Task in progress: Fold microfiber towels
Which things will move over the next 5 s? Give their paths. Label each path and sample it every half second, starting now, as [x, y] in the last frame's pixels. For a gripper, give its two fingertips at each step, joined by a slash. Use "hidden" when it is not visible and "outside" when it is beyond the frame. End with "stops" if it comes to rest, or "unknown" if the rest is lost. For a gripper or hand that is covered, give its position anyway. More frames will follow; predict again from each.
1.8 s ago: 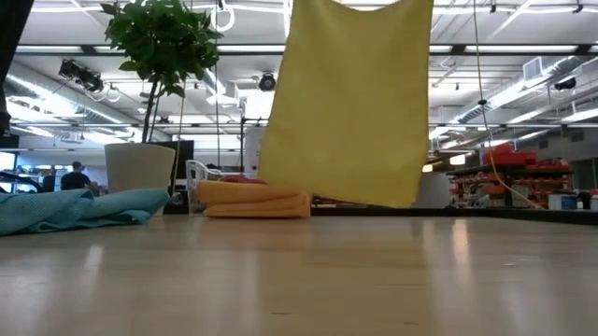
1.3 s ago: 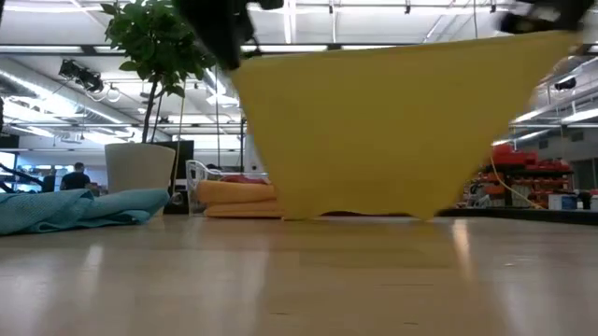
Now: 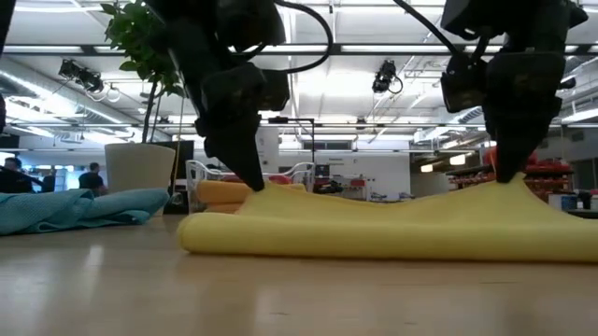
yellow microfiber towel: [397, 228] [392, 225] [387, 220] [385, 222] [389, 231] [385, 231] [372, 231] [382, 232] [427, 234] [462, 235] [462, 235]
robot's left gripper: [259, 189]/[259, 189] [263, 181]/[263, 180] [258, 166]/[258, 166] [253, 173]/[255, 171] [261, 181]/[261, 178] [227, 238]/[226, 237] [290, 184]/[290, 183] [292, 226]/[292, 226] [338, 199]/[338, 198] [357, 164]/[357, 162] [364, 147]/[360, 145]
robot's right gripper: [506, 181]/[506, 181] [498, 182]/[498, 182] [497, 182]/[497, 182] [478, 180]/[481, 183] [470, 149]/[475, 161] [525, 226]/[525, 227] [461, 190]/[462, 190] [495, 210]/[495, 210] [476, 219]/[476, 219] [450, 146]/[450, 146] [508, 143]/[508, 143]

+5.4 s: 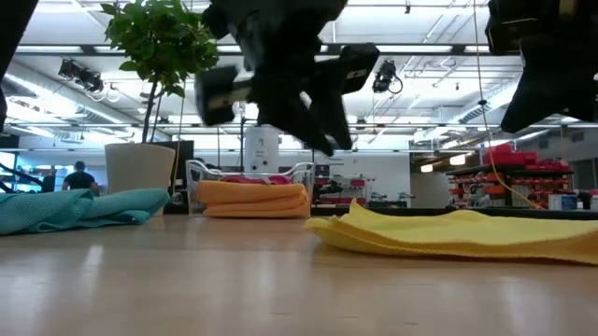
yellow microfiber towel: [462, 235] [462, 235] [462, 235] [462, 235] [447, 233] [432, 235] [424, 241] [419, 244] [419, 244] [419, 244] [414, 242]
robot's left gripper: [348, 146]/[331, 152] [343, 210]/[319, 220] [351, 219]/[332, 229] [341, 235]/[339, 236] [343, 173]/[343, 174] [290, 200]/[289, 200] [262, 231]/[261, 231] [249, 234]/[239, 233] [296, 162]/[292, 152] [304, 193]/[308, 188] [303, 205]/[320, 187]
robot's right gripper: [508, 129]/[508, 130] [501, 128]/[501, 129] [501, 129]/[501, 129] [499, 129]/[499, 129] [500, 130]/[500, 130] [503, 133]/[503, 134] [522, 191]/[522, 192] [545, 254]/[545, 255] [542, 254]/[542, 254] [532, 251]/[532, 252] [517, 249]/[517, 250]

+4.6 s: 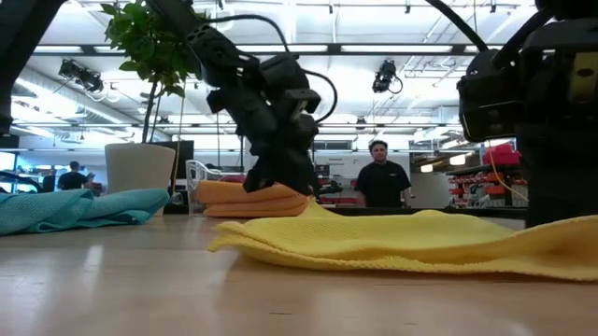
yellow microfiber towel: [419, 244] [412, 242] [407, 240] [406, 239] [405, 238] [408, 239] stops
robot's left gripper: [310, 194]/[316, 185] [303, 205]/[320, 187] [306, 205]/[319, 193] [307, 219]/[308, 218] [286, 202]/[286, 202] [279, 205]/[283, 200] [281, 153]/[277, 136] [287, 204]/[286, 202] [224, 247]/[221, 244] [212, 154]/[211, 153] [233, 176]/[207, 176]
robot's right gripper: [528, 251]/[528, 251] [517, 249]/[517, 250] [504, 248]/[504, 248] [502, 248]/[502, 248] [515, 251]/[515, 251] [497, 199]/[497, 200] [515, 171]/[514, 172] [560, 222]/[559, 223] outside outside [536, 155]/[536, 156]

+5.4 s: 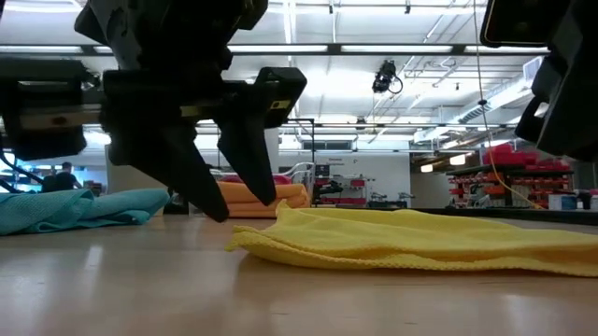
yellow microfiber towel: [411, 243] [411, 243] [411, 243] [411, 243] [396, 246] [381, 249] [383, 254] [381, 257] stops
robot's left gripper: [272, 201]/[228, 216] [264, 221]/[232, 232] [262, 224]/[233, 235] [256, 240]/[241, 246] [259, 201]/[257, 202] [216, 200]/[210, 201] [267, 136]/[248, 129] [203, 255]/[192, 255] [207, 86]/[199, 83] [210, 180]/[103, 199] [229, 240]/[143, 273]
robot's right gripper: [544, 145]/[543, 146] [544, 144]/[543, 145] [544, 145]/[543, 146] [536, 145]/[536, 146] [527, 145]/[526, 146] [535, 152]/[535, 154] [577, 180]/[576, 181] outside outside outside outside

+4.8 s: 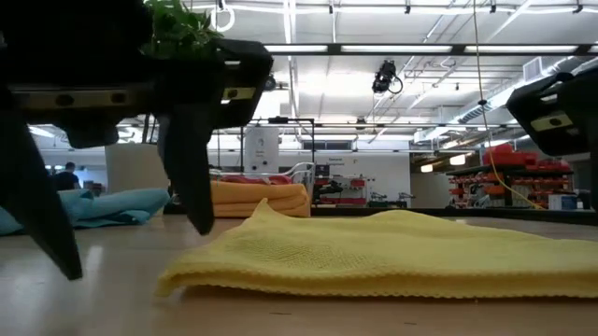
yellow microfiber towel: [381, 259] [381, 259] [381, 258] [378, 256] [402, 215] [360, 163] [341, 191] [321, 218] [313, 224] [307, 224] [305, 224]
robot's left gripper: [206, 227]/[77, 268] [217, 276]/[149, 305] [202, 292]/[166, 308] [182, 313]/[177, 315] [202, 194]/[199, 193] [250, 52]/[250, 50] [240, 163]/[240, 162] [226, 163]/[226, 162] [218, 179]/[219, 177] [215, 183]/[216, 182] [206, 194]/[207, 193]
robot's right gripper: outside outside outside outside outside [460, 72]/[460, 73] [391, 164]/[391, 164] [373, 196]/[373, 196] [354, 200]/[354, 200] [369, 153]/[377, 167] [427, 200]/[427, 201]

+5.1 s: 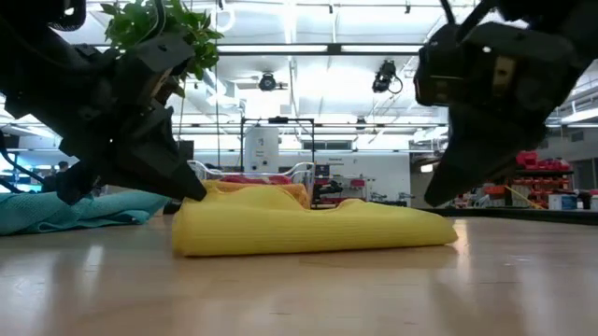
yellow microfiber towel: [305, 224] [305, 225] [305, 227] [305, 226] [309, 224] [319, 226] [317, 228] [313, 229] [308, 229] stops
robot's left gripper: [203, 199]/[204, 198] [205, 204]/[207, 203] [205, 143]/[206, 142] [262, 203]/[262, 203] [252, 224]/[252, 224] [265, 137]/[265, 137] [217, 237]/[218, 237] [202, 247]/[202, 246] [227, 157]/[234, 140] [157, 215]/[196, 177] [176, 238]/[210, 216]
robot's right gripper: [430, 199]/[430, 199] [428, 245]/[428, 246] [429, 245]/[429, 245] [426, 245]/[427, 245] [429, 245]/[429, 245] [379, 166]/[379, 166] [372, 198]/[372, 198] [378, 229]/[378, 229] [364, 168]/[366, 171] [382, 177]/[401, 198] [384, 204]/[408, 224]

